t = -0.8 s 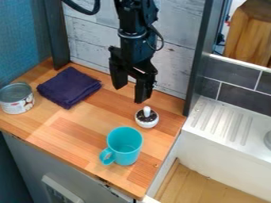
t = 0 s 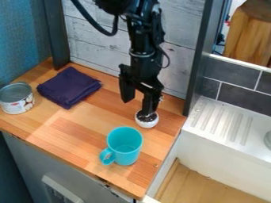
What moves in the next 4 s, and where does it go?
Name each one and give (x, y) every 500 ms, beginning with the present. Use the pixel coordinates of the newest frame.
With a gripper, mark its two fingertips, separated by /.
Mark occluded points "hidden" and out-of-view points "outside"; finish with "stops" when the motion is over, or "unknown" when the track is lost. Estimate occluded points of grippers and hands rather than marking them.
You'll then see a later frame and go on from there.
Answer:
white toy mushroom: (147, 118) (146, 115) (146, 112) (138, 112) (100, 121) (62, 130) (53, 131) (52, 130) (52, 129)
black robot gripper: (127, 102)/(147, 115) (130, 104)/(146, 115) (134, 107)/(145, 114) (130, 111)/(137, 115) (93, 122)/(100, 125) (56, 132)/(63, 134) (56, 120)/(69, 126) (66, 103)/(86, 113) (72, 93)/(97, 105)

